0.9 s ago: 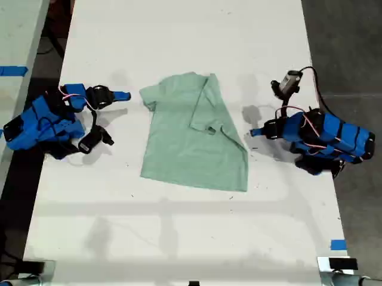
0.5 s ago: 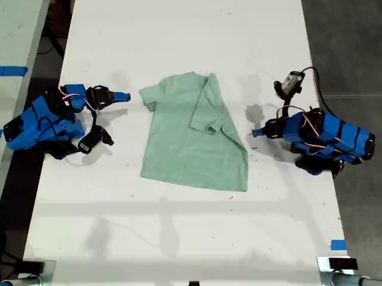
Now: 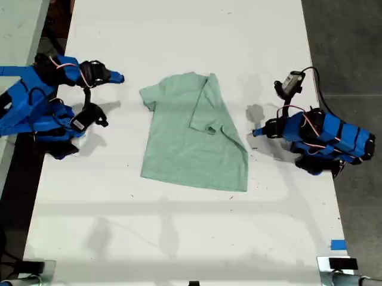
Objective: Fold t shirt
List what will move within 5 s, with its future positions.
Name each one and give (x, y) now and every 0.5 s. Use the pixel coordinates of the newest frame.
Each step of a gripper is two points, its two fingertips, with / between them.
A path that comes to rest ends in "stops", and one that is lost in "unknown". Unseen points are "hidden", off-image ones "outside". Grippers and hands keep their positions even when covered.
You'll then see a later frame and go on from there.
robot's left gripper: (126, 78)/(126, 78) (146, 73)/(156, 74) (145, 85)/(146, 85) (140, 75)/(141, 75) (184, 102)/(184, 102) (184, 81)/(192, 80) (132, 73)/(132, 73) (136, 97)/(136, 97) stops

